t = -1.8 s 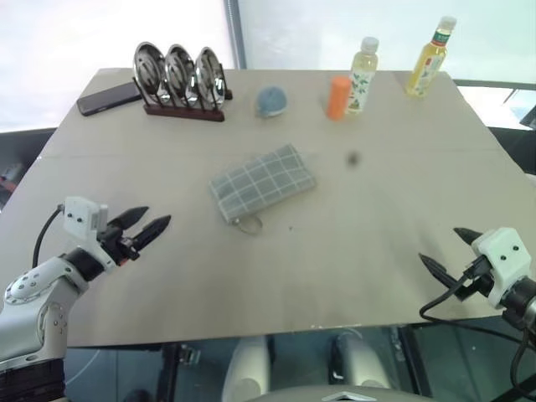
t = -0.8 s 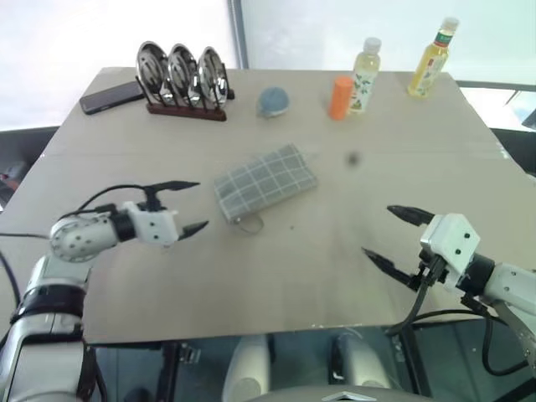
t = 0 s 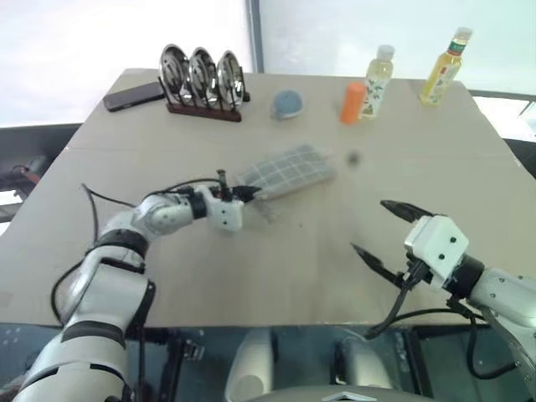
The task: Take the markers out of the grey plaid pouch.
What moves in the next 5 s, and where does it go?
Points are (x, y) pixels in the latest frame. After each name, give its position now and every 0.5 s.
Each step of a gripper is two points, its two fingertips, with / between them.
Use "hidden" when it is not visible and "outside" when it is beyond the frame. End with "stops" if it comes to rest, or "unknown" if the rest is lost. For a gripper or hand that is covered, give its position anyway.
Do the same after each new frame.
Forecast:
grey plaid pouch: (283, 174) (337, 171) (339, 178) (341, 185) (339, 187) (337, 190) (335, 195) (335, 199) (339, 210) (338, 227) (331, 227)
left gripper: (259, 194)/(262, 188) (291, 177)/(293, 182) (295, 183)/(297, 187) (299, 189)/(301, 192) (294, 188)/(296, 191) (292, 185)/(294, 188) (294, 188)/(295, 191) (295, 191)/(297, 195) (297, 204)/(299, 208) (296, 225)/(297, 229) (297, 232)/(299, 236)
right gripper: (350, 243)/(379, 202) (324, 230)/(352, 199) (333, 210)/(349, 192) (342, 189)/(346, 184) (385, 184)/(391, 179) (399, 193)/(402, 190) (355, 192)/(358, 189) (318, 191)/(320, 189) (314, 208)/(316, 203) (318, 231)/(321, 221) (314, 237)/(319, 223)

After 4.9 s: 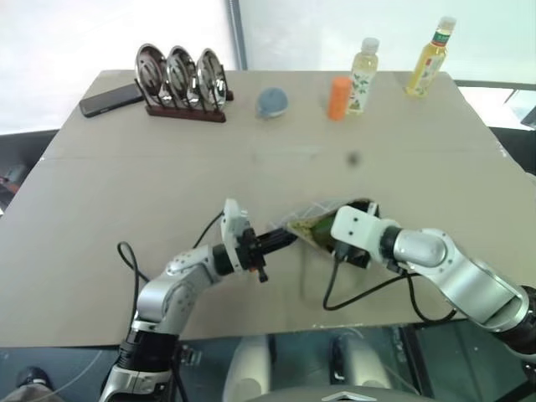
grey plaid pouch: (331, 227) (334, 226) (340, 225) (345, 222) (334, 224) (333, 215) (332, 205) (328, 196) (329, 188) (338, 199) (335, 210)
green highlighter: (331, 228) hidden hidden hidden hidden hidden (415, 145) (444, 192) hidden (441, 215) (441, 215)
left gripper: (296, 232)/(298, 236) (300, 233)/(301, 236) (305, 231)/(306, 234) (310, 224)/(311, 228) (305, 223)/(306, 226) (299, 211)/(300, 214) (293, 200)/(294, 203) (287, 196)/(288, 199) (292, 199)/(294, 201) (303, 211)/(305, 214) (306, 224)/(308, 227)
right gripper: (313, 238)/(318, 223) (317, 236)/(321, 224) (323, 233)/(326, 224) (327, 229)/(329, 222) (315, 226)/(317, 221) (359, 185)/(363, 179) (402, 145)/(409, 137) (431, 183)/(438, 178) (384, 197)/(389, 192) (335, 206)/(338, 201) (317, 219)/(319, 213)

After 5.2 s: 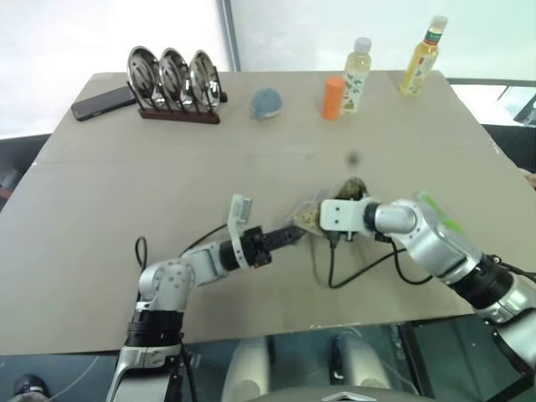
grey plaid pouch: (330, 211) (349, 221) (342, 237) (341, 240) (340, 238) (343, 235) (343, 236) (341, 238) (339, 241) (335, 229) (332, 200)
left gripper: (306, 228)/(307, 231) (311, 230)/(312, 234) (308, 233)/(309, 236) (306, 234)/(307, 236) (304, 234)/(306, 237) (305, 232)/(306, 235) (308, 230)/(309, 233) (303, 234)/(305, 238) (296, 240)/(298, 244) (300, 226)/(302, 229) (294, 191)/(296, 195)
right gripper: (312, 222)/(314, 214) (338, 232)/(339, 220) (327, 245)/(329, 231) (331, 248)/(333, 236) (339, 249)/(341, 239) (344, 248)/(346, 238) (336, 257)/(338, 237) (333, 254)/(335, 236) (332, 247)/(333, 235) (327, 236)/(328, 229) (355, 191)/(357, 186)

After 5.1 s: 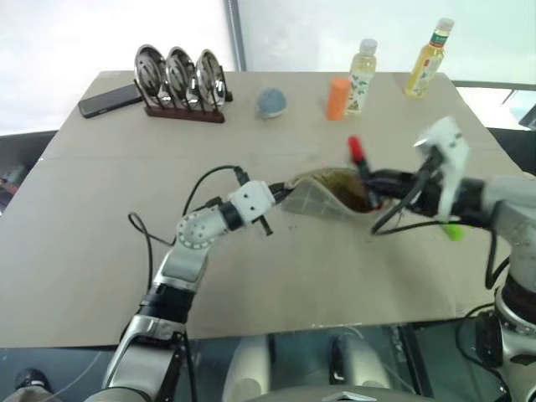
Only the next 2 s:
grey plaid pouch: (332, 193) (312, 180) (269, 173) (226, 167) (208, 176)
black marker with red cap: (365, 173) (420, 162) (417, 213) (414, 214) (412, 214)
left gripper: (292, 183)/(295, 187) (271, 178)/(273, 181) (226, 174)/(228, 178) (183, 172)/(185, 176) (166, 191)/(168, 195)
right gripper: (363, 181)/(364, 175) (416, 174)/(418, 169) (396, 228)/(404, 217) (371, 240)/(386, 220) (348, 250)/(368, 224)

